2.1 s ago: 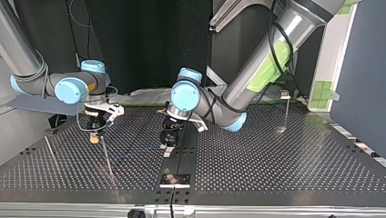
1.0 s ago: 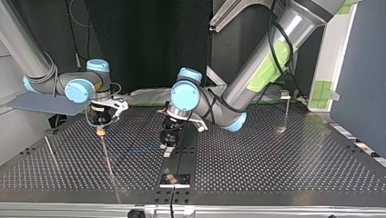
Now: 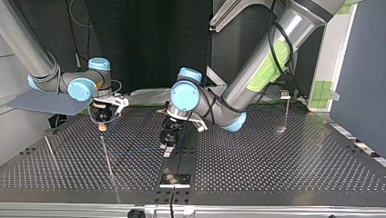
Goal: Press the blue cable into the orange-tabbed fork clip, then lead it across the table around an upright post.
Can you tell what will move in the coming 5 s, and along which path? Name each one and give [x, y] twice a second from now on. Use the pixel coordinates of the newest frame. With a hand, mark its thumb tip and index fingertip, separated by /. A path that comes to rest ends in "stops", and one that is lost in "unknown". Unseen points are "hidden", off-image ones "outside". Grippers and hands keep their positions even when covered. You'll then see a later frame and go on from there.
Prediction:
blue cable: [160, 146] [159, 146] [158, 146] [156, 146] [155, 146] [153, 146] [153, 144] [154, 142] [154, 139] [153, 135] [153, 135]
robot's left gripper: [165, 152] [165, 152] [165, 152] [165, 152] [165, 152] [165, 151] [163, 149] [167, 142] [171, 131] [170, 128] [169, 129]
robot's right gripper: [105, 125] [104, 122] [108, 118] [109, 112] [109, 105] [111, 98] [110, 94] stops

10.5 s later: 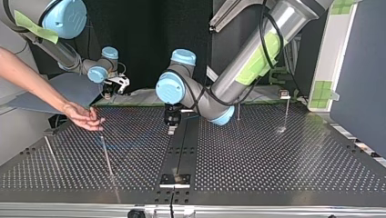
blue cable: [151, 136] [184, 67] [186, 60] [186, 78] [186, 70] [186, 66] [186, 69] [186, 74] [186, 73] [187, 72] [187, 69]
human hand: [95, 119]/[103, 128] [64, 89]/[66, 97] outside outside outside outside outside outside outside outside outside
robot's right gripper: [110, 95] [110, 95] [110, 95] [110, 95] [110, 95] [110, 95] [110, 95] [110, 95] [110, 95] [113, 88] [114, 86]

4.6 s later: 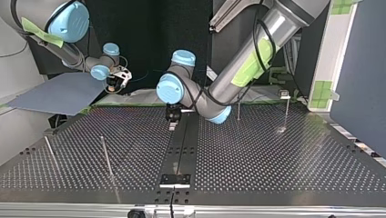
blue cable: [187, 72] [187, 69] [187, 71] [187, 76] [187, 81] [188, 83] stops
robot's left gripper: [172, 125] [172, 125] [172, 125] [164, 124] [148, 129] [139, 135] [132, 124] [127, 121] [129, 122] [136, 122] [141, 123]
robot's right gripper: [113, 87] [114, 86] [114, 86] [113, 87] [109, 97] [114, 94] [116, 94] [117, 94] stops

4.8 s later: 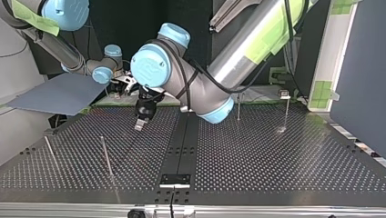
blue cable: [190, 83] [190, 83] [190, 83] [190, 83] [190, 84] [187, 87] [184, 88] [181, 89] [177, 88] [174, 87] [174, 85]
robot's left gripper: [140, 123] [140, 122] [142, 123] [148, 125] [143, 123] [127, 114] [126, 105] [129, 101] [136, 104] [131, 106] [127, 107]
robot's right gripper: [119, 94] [120, 94] [120, 94] [120, 94] [118, 96] [113, 99] [105, 107] [96, 117] [85, 126] [80, 131] [83, 130]

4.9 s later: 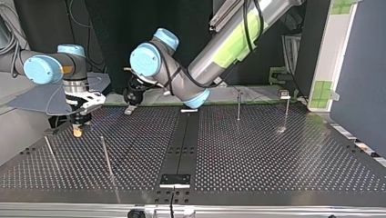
robot's left gripper: [127, 108] [125, 107] [125, 103] [127, 108] [128, 110] [129, 111] [123, 116] [121, 116] [126, 112] [132, 110] [132, 112]
robot's right gripper: [82, 130] [85, 130] [88, 131] [91, 131] [92, 131] stops

